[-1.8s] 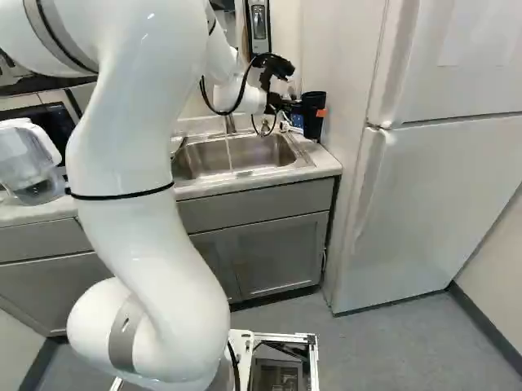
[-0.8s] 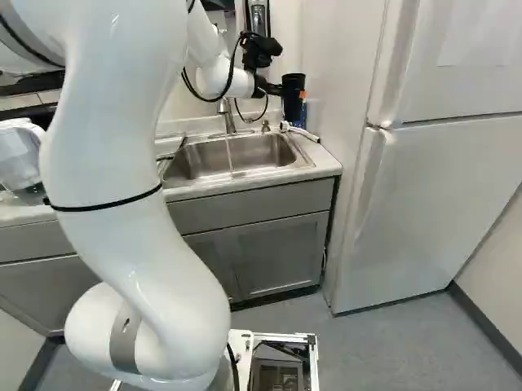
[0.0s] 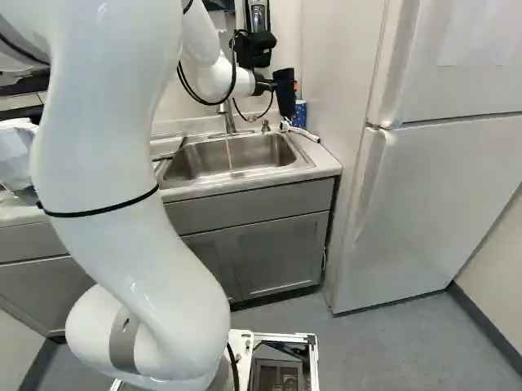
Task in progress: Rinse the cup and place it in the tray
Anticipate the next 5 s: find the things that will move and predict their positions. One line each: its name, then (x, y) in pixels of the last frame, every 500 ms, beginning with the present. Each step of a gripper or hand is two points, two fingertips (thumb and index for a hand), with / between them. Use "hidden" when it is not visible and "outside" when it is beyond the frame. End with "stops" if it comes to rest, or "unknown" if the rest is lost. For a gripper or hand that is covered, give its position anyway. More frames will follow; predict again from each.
dark plastic cup: (285, 92) (277, 89) (266, 90) (261, 96) (256, 102) (255, 110) (255, 119) (253, 128) (248, 133) (242, 137) (238, 139)
robot gripper: (296, 86)/(283, 85) (287, 84)/(272, 83) (277, 85)/(259, 85) (272, 89)/(253, 90) (267, 94)/(248, 95) (265, 102)/(247, 102) (266, 111)/(247, 111) (264, 119)/(245, 119) (259, 125)/(240, 125) (253, 129)/(233, 130) (248, 131)/(229, 131)

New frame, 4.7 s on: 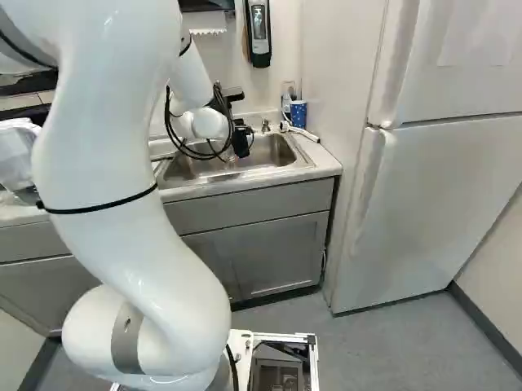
dark plastic cup: (240, 138) (236, 139) (232, 140) (228, 140) stops
robot gripper: (250, 130)/(231, 131) (247, 131)/(227, 132) (243, 131)/(223, 132) (239, 132)/(219, 133) stops

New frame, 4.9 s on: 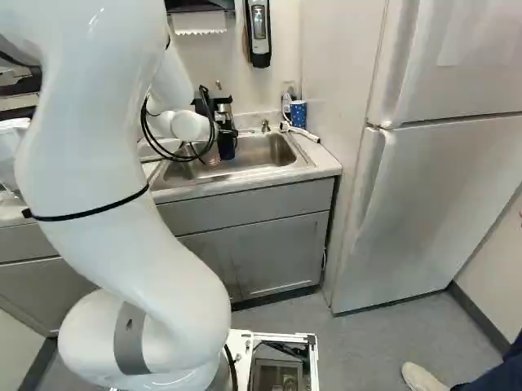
dark plastic cup: (225, 140) (225, 140) (220, 141) (209, 142) (196, 137) (187, 131) (180, 124) (176, 120) (174, 119) (173, 116) (174, 114)
robot gripper: (236, 133)/(216, 134) (236, 133)/(216, 134) (231, 134)/(211, 134) (219, 136)/(199, 136) (207, 131)/(186, 132) (200, 126)/(178, 125) (193, 121)/(172, 118) (190, 120)/(170, 114) (187, 123)/(171, 111) (184, 124)/(172, 108) (180, 124)/(173, 104)

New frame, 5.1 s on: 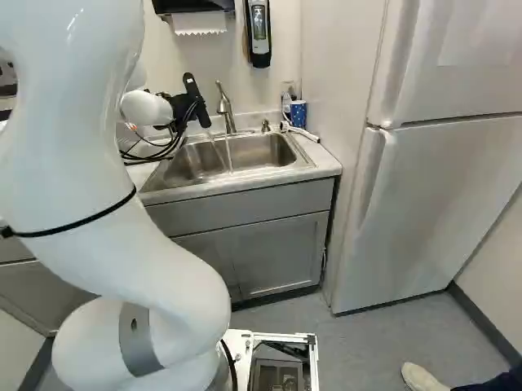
robot gripper: (179, 124)/(173, 103) (177, 124)/(177, 102) (175, 123)/(182, 102) (175, 123)/(184, 103) (175, 122)/(185, 103) (175, 124)/(179, 102) (178, 124)/(175, 103) (181, 124)/(172, 105) (185, 124)/(171, 108) (188, 123)/(171, 111) (190, 120)/(170, 113)
human hand: outside outside outside outside outside (516, 147)/(507, 158) (517, 171)/(509, 186) outside outside outside outside

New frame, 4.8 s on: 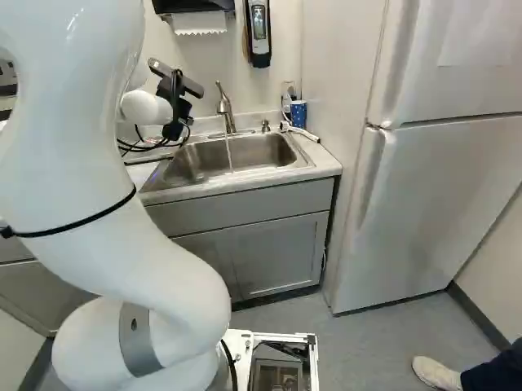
dark plastic cup: (175, 120) (177, 121) (179, 120) (178, 120) (169, 119) (160, 121) (157, 128) (158, 130) stops
robot gripper: (190, 121)/(170, 112) (191, 118)/(170, 115) (191, 115)/(169, 116) (189, 113)/(167, 116) (181, 112)/(159, 115) (172, 114)/(150, 116) (170, 121)/(148, 123) (172, 122)/(146, 125) (175, 123)/(145, 126) (176, 121)/(143, 124) (175, 116)/(141, 119)

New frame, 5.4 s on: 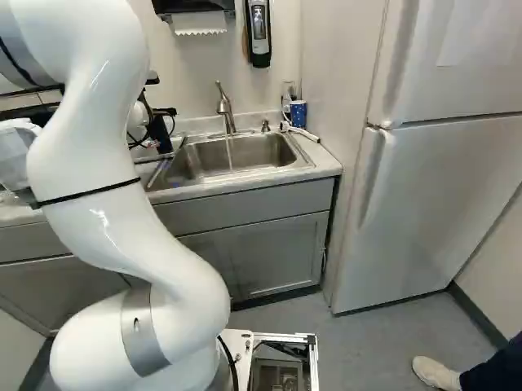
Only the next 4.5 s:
robot gripper: (175, 112)/(139, 116) (173, 108)/(136, 111) (173, 102)/(136, 104) (179, 93)/(143, 95) (189, 81)/(152, 82) (199, 70)/(162, 70) (208, 62)/(172, 62) (215, 65)/(179, 64) (219, 68)/(183, 67) (219, 73)/(184, 72)

